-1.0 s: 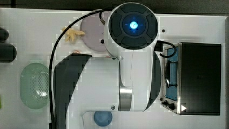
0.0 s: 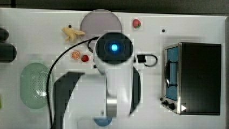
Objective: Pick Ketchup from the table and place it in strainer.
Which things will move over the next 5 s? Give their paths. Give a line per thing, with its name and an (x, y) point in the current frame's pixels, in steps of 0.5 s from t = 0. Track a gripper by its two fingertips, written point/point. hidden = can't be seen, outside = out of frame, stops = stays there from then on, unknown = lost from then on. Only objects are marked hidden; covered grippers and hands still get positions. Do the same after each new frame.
red ketchup bottle: hidden hidden hidden (110, 75) (110, 75) hidden (95, 68) (63, 79) (35, 90) (37, 89) hidden
gripper: (121, 79)/(104, 66) (120, 77)/(103, 74) (117, 69)/(100, 71) (115, 72)/(101, 74) (113, 75)/(103, 76) (113, 73)/(102, 75) (102, 65)/(88, 67) (68, 76)/(53, 77) (39, 90)/(25, 90) (38, 93)/(20, 90) (48, 90)/(31, 86)

